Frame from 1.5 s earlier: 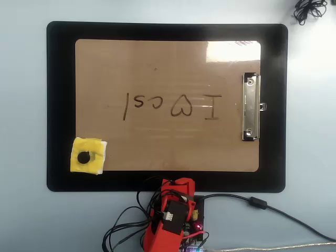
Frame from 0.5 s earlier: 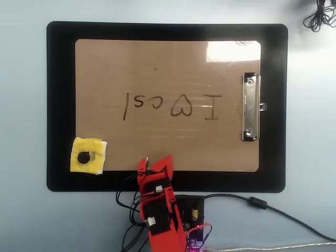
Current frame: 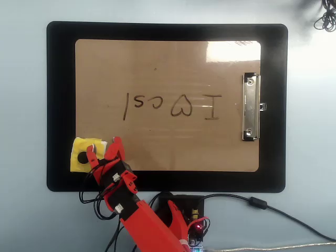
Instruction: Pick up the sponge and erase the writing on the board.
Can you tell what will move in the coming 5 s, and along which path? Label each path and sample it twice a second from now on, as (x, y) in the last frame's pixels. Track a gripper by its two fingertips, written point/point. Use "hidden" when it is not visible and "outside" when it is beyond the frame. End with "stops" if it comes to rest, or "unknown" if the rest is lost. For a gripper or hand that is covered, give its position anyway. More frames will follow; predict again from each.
yellow sponge with black knob: (88, 156) (88, 156) (88, 156) (88, 156) (88, 156) (88, 155) (88, 155) (88, 155) (88, 152) (89, 151) (116, 133)
red robot gripper: (92, 145)/(117, 138) (82, 148)/(104, 137) (71, 150)/(92, 137) (65, 153)/(83, 137) (69, 158)/(86, 141) (73, 162)/(89, 145) (76, 163)/(90, 147) (78, 161)/(89, 147) (78, 157)/(90, 144) (79, 155)/(90, 142) (105, 136)/(118, 126)

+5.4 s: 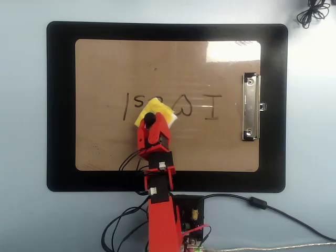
yellow sponge with black knob: (156, 119) (195, 130) (209, 125) (213, 132) (220, 116) (209, 94) (206, 93) (214, 98) (209, 98) (207, 96) (192, 95)
red robot gripper: (143, 120)/(158, 113) (184, 125)/(200, 124) (198, 118)/(214, 117) (203, 123)/(218, 123) (213, 104)/(227, 105) (205, 81)/(217, 82) (202, 79)/(213, 80) (211, 84)/(222, 85) (205, 82)/(216, 83) (203, 81)/(214, 82) (188, 81)/(198, 81)

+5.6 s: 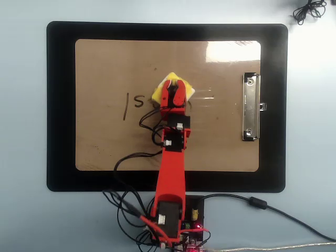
yellow sponge with black knob: (173, 94) (187, 124) (189, 123) (185, 109) (173, 101) (165, 112) (157, 122) (149, 125) (140, 127) (135, 125) (134, 119)
red robot gripper: (169, 80)/(180, 80) (182, 111)/(192, 111) (186, 111)/(196, 112) (181, 96)/(191, 96) (168, 89)/(178, 89) (159, 99)/(169, 99) (150, 110)/(160, 109) (141, 114)/(150, 112) (130, 117)/(140, 114) (124, 115)/(134, 112) (123, 108)/(133, 104)

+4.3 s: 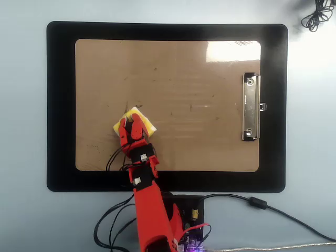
yellow sponge with black knob: (135, 128) (134, 121) (134, 114) (133, 108) (136, 129) (144, 127) (165, 129) (179, 129) (188, 123) (198, 118) (195, 125)
red robot gripper: (124, 118)/(134, 114) (124, 111)/(133, 107) (123, 104)/(132, 100) (122, 97)/(131, 93) (124, 119)/(133, 114) (133, 117)/(141, 112) (156, 117)/(165, 113) (172, 116)/(182, 114) (183, 110)/(193, 109) (193, 104)/(204, 104) (191, 111)/(201, 111)

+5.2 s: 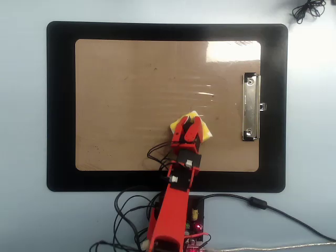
yellow sponge with black knob: (191, 131) (191, 128) (171, 129) (152, 131) (132, 132) (119, 143) (107, 154) (99, 151) (94, 146) stops
red robot gripper: (187, 117)/(197, 117) (188, 114)/(198, 115) (166, 117)/(176, 116) (144, 119)/(154, 117) (122, 122)/(132, 118) (107, 135)/(116, 129) (92, 148)/(100, 140) (82, 149)/(92, 137) (74, 147)/(87, 132) (80, 151)/(98, 134) (119, 167)/(134, 157)

